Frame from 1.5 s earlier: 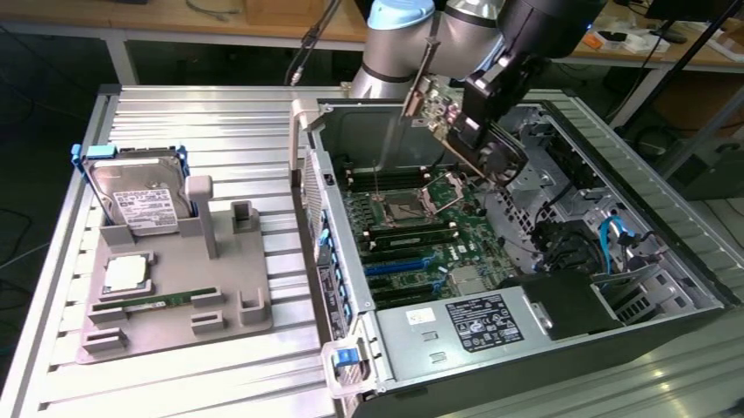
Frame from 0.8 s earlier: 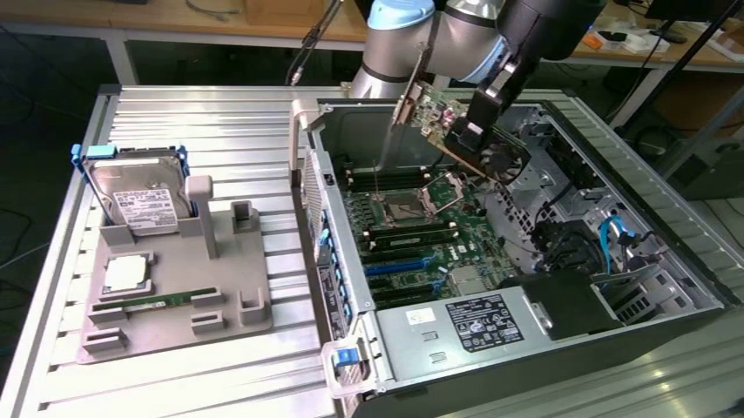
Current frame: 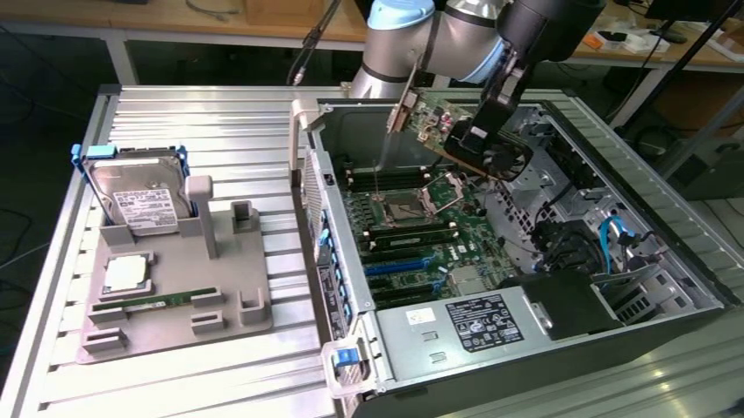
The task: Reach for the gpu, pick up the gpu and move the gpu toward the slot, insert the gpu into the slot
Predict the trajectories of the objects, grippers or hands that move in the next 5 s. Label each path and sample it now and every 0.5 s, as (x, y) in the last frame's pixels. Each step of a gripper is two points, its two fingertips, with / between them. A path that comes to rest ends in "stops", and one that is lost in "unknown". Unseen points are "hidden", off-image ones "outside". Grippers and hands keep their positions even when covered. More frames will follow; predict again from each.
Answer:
graphics card: (462, 132) (463, 134) (465, 135) (467, 136) (469, 138) (470, 139) (471, 141) (473, 144) stops
gripper: (475, 133)/(472, 142) (477, 133)/(475, 143) (480, 134)/(479, 143) (480, 134)/(480, 144) (482, 135)/(484, 145) stops

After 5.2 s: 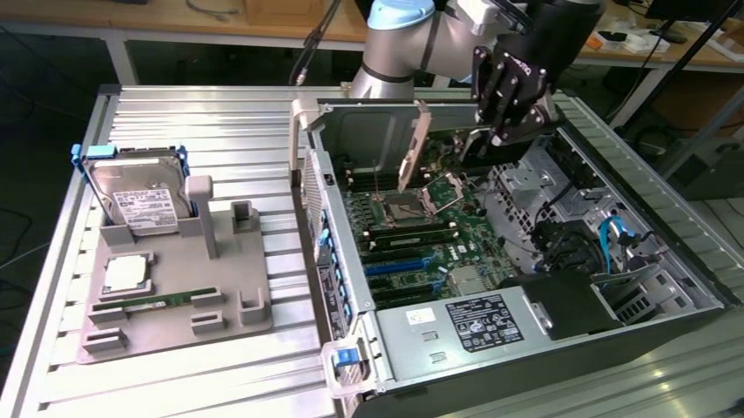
graphics card: (473, 150) (469, 151) (465, 154) (462, 157) (457, 161) (453, 165) (449, 170) (446, 175) (444, 180) (441, 186) (438, 192)
gripper: (480, 138)/(487, 149) (475, 141)/(482, 151) (473, 144)/(479, 155) (470, 149)/(476, 159) (466, 154)/(471, 165) (461, 159)/(466, 170) (458, 163)/(463, 173) (455, 167)/(459, 177) (452, 172)/(457, 183) (448, 180)/(453, 191) (447, 186)/(452, 197)

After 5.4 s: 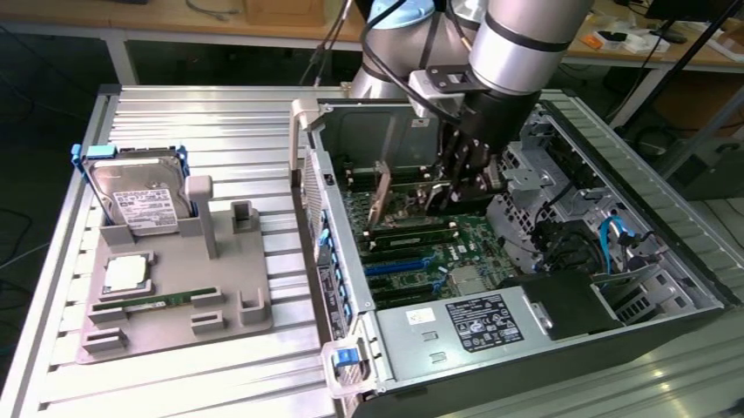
graphics card: (436, 197) (434, 201) (431, 205) (429, 208) (427, 211) (425, 214) (422, 217) (420, 219) (418, 222) stops
gripper: (446, 190)/(451, 201) (442, 195)/(447, 206) (439, 199)/(444, 210) (436, 203)/(441, 214) (433, 206)/(438, 217) (430, 210)/(435, 221) (428, 212)/(432, 223) (426, 213)/(431, 225) (424, 216)/(428, 227) stops

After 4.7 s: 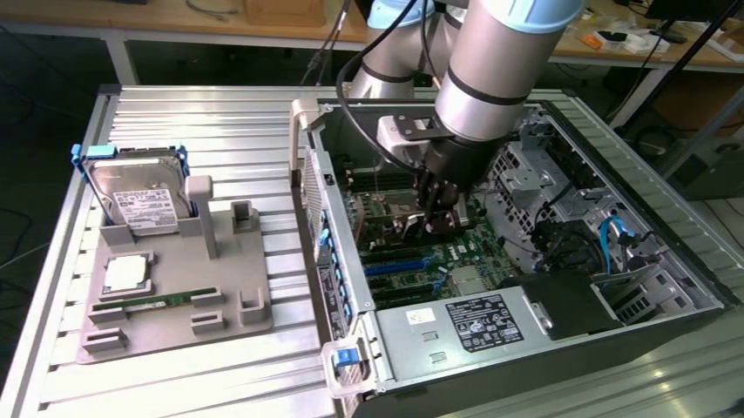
graphics card: (415, 225) (414, 226) (413, 228) (411, 230) (409, 232) (409, 235) (408, 236) (408, 237) (407, 239) (406, 240) (403, 243)
gripper: (422, 219)/(427, 230) (422, 221)/(427, 232) (423, 222)/(427, 234) (421, 225)/(425, 236) (420, 227)/(425, 237) (420, 228)/(424, 239) (419, 230)/(424, 241) (419, 232)/(423, 243) (417, 235)/(422, 245) (416, 237)/(420, 248) (413, 239)/(417, 250)

